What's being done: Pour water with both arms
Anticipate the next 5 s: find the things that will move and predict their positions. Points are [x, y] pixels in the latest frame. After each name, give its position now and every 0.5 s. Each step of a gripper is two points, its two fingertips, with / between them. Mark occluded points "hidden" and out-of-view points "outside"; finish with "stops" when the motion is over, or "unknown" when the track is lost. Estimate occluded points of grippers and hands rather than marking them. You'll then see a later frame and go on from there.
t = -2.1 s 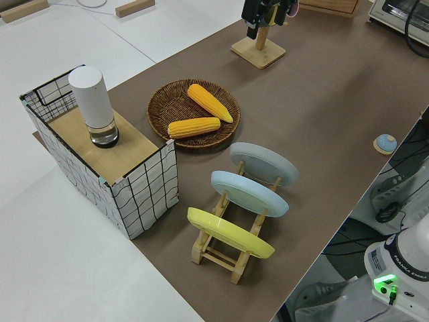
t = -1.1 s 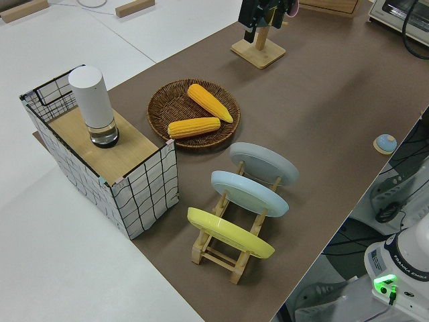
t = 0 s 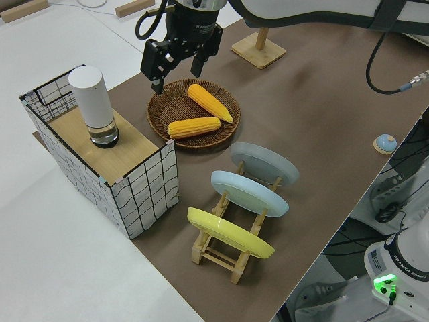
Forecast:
white and clear water bottle: [95, 107] [95, 107] [95, 107] [94, 107] [94, 107] [93, 107] [98, 98] [102, 89] [107, 79] [146, 54] [185, 33]
pink mug: hidden [286, 4] [286, 4] [287, 3] [287, 2] [288, 1] [302, 7] [317, 14] [332, 21] [326, 48] [320, 72]
robot's left gripper: [194, 74]/[157, 89] [155, 93]/[116, 114] [122, 84]/[85, 105] [113, 91]/[77, 113] [110, 93]/[75, 115] [107, 95]/[77, 115] [103, 98]/[80, 113] [107, 94]/[85, 110] [116, 71]/[93, 87] [148, 29]/[125, 45] [187, 14]/[167, 28]
robot's right gripper: outside/[322, 4] outside/[299, 10] outside outside outside outside outside outside [342, 9]/[342, 10] [342, 34]/[341, 34] [331, 63]/[331, 64]

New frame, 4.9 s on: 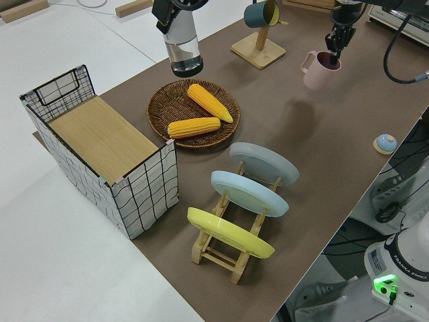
white and clear water bottle: [180, 32] [219, 36] [258, 40] [279, 46] [297, 52] [315, 59] [324, 72] [326, 80] [326, 86] stops
pink mug: [321, 70] [309, 82] [298, 93] stops
robot's left gripper: [182, 15]/[161, 29] [226, 14]/[211, 26] [264, 32]/[252, 45] [276, 43]/[265, 54] [303, 46]/[293, 57] [318, 55]/[307, 66] [327, 70]/[316, 79] [328, 80]/[318, 89] [329, 84]/[319, 93] [327, 82]/[317, 91] [330, 87]/[320, 96]
robot's right gripper: [334, 58]/[333, 59] [320, 80]/[319, 80] [314, 81]/[305, 83] [338, 19]/[321, 21] outside outside outside outside stops

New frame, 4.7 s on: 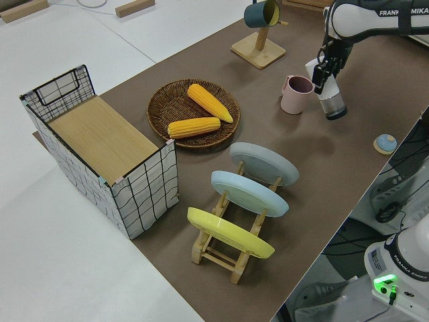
white and clear water bottle: [326, 88] [326, 90] [325, 90] [324, 90] [323, 91] [323, 89] [324, 87] [329, 87] [333, 87] stops
robot's left gripper: [328, 84]/[318, 93] [329, 86]/[319, 93] [328, 87]/[317, 94] [330, 77]/[319, 84] [325, 87]/[314, 93] [326, 84]/[314, 90] [326, 83]/[315, 90] [331, 83]/[320, 89] [335, 84]/[324, 90] [336, 84]/[325, 90] [336, 78]/[325, 83]

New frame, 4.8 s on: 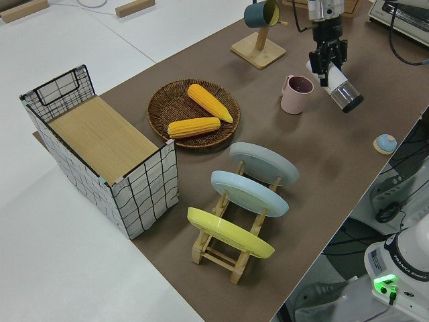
white and clear water bottle: [334, 83] [335, 87] [336, 90] [329, 90] [315, 87] [294, 81] [241, 60] [182, 50] [126, 66] [107, 85] [90, 103]
robot's left gripper: [336, 80]/[325, 86] [337, 80]/[326, 86] [338, 87]/[328, 94] [335, 91]/[326, 99] [335, 91]/[325, 100] [298, 73]/[289, 83] [249, 41]/[236, 52] [186, 42]/[167, 53] [128, 58]/[105, 73] [107, 80]/[83, 96] [100, 95]/[78, 111]

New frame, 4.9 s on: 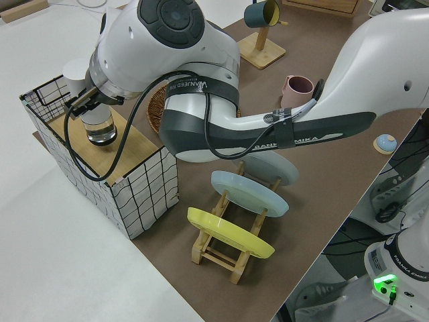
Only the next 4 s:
white and clear water bottle: [90, 103] [90, 107] [89, 112] stops
robot's left gripper: [101, 93]/[78, 109] [100, 101]/[77, 117] [101, 101]/[70, 123] [110, 102]/[76, 128] [117, 116]/[81, 142] [143, 107]/[107, 135] [181, 87]/[147, 114] [205, 71]/[175, 94] [232, 48]/[204, 66]

